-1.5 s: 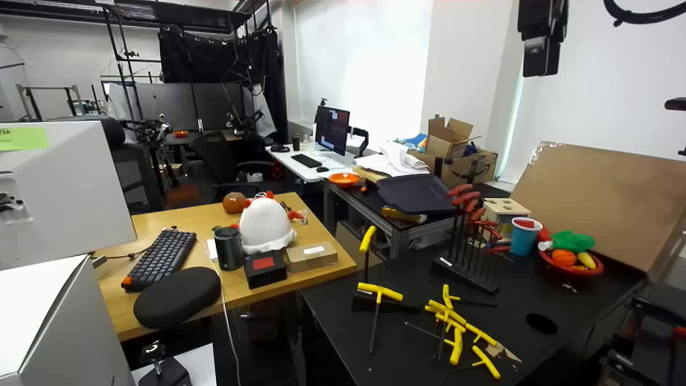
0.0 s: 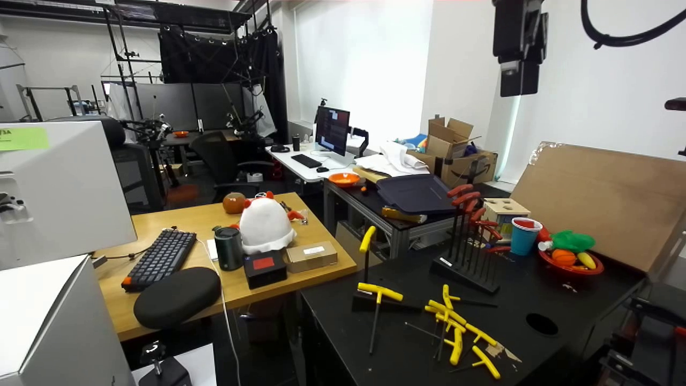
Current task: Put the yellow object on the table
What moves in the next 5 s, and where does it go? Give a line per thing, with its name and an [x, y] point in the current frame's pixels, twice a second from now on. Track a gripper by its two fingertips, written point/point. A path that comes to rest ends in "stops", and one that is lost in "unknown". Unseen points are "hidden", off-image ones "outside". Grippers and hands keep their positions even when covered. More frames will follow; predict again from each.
gripper: [525, 93]/[510, 94] [472, 137]/[445, 134] [432, 184]/[400, 180] [417, 223]/[383, 218] [405, 242]/[370, 235] [410, 272]/[375, 267] [405, 311]/[371, 308] [393, 326]/[361, 322] [387, 317]/[357, 314] [389, 316]/[359, 313] [384, 325]/[364, 325]

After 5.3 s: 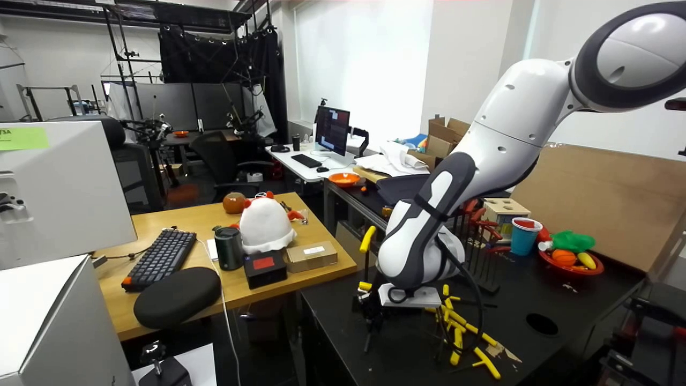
yellow T-handle hex key: [376, 308] [368, 306] [367, 305] [375, 307] [393, 315] [400, 330] [401, 335] stops
gripper: [377, 327]/[369, 327] [373, 325]/[370, 325] [372, 325]/[369, 325] [379, 326]/[376, 326] [402, 334]/[399, 334] [419, 350]/[415, 351] [426, 363]/[422, 365] [413, 325]/[393, 328] [395, 276]/[363, 269] [378, 264]/[346, 250] [366, 248]/[335, 234]

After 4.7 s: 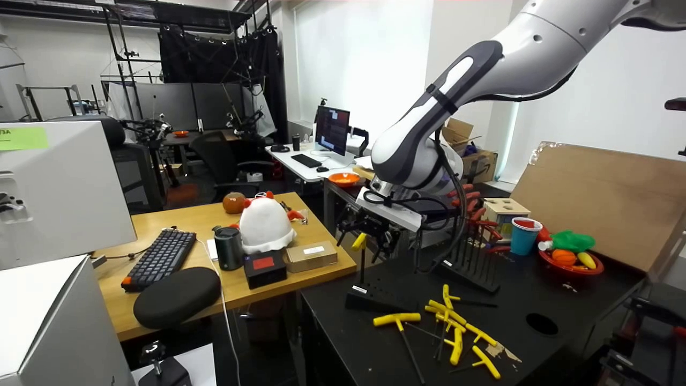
yellow T-handle hex key: [363, 251] [363, 251] [363, 251] [363, 251] [363, 251] [363, 251] [362, 251] [356, 251] [349, 246] [363, 239] [383, 234]
gripper: [372, 260]/[341, 245] [365, 239]/[334, 226] [373, 234]/[341, 225] [378, 232]/[348, 224] [376, 237]/[348, 228] [369, 242]/[350, 236] [364, 242]/[357, 240] [360, 242]/[353, 241] [352, 233]/[344, 231] [353, 221]/[346, 219] [385, 221]/[378, 219]

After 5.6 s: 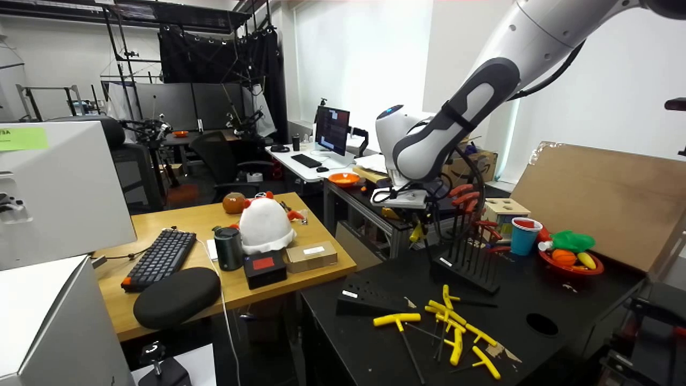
yellow T-handle hex key: [424, 244] [442, 253] [454, 269] [466, 286] [467, 303] [463, 316] [457, 322] [451, 322] [444, 329] stops
gripper: [424, 232]/[417, 231] [440, 240]/[433, 241] [464, 248]/[456, 251] [466, 272]/[458, 275] [459, 290]/[452, 293] [454, 305]/[447, 309] [446, 313]/[440, 317] [439, 310]/[430, 316] [431, 308]/[407, 321] [411, 295]/[381, 307] [401, 271]/[368, 279]

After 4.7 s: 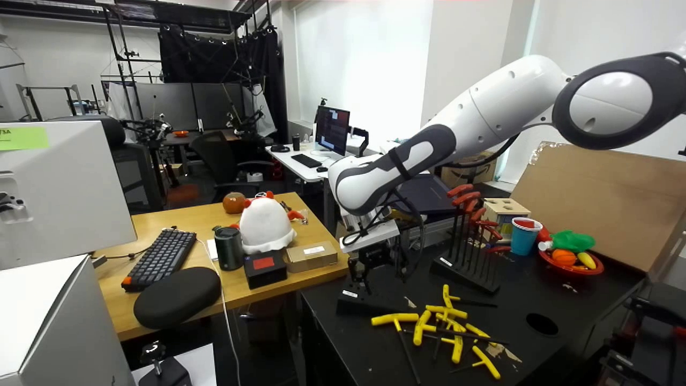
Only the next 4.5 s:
gripper: [402, 282]/[371, 293] [405, 264]/[373, 272] [417, 252]/[386, 258] [432, 240]/[404, 245] [445, 229]/[420, 230] [453, 217]/[431, 213] [456, 206]/[436, 200] [467, 202]/[447, 199] [472, 192]/[449, 195] [477, 173]/[452, 176]

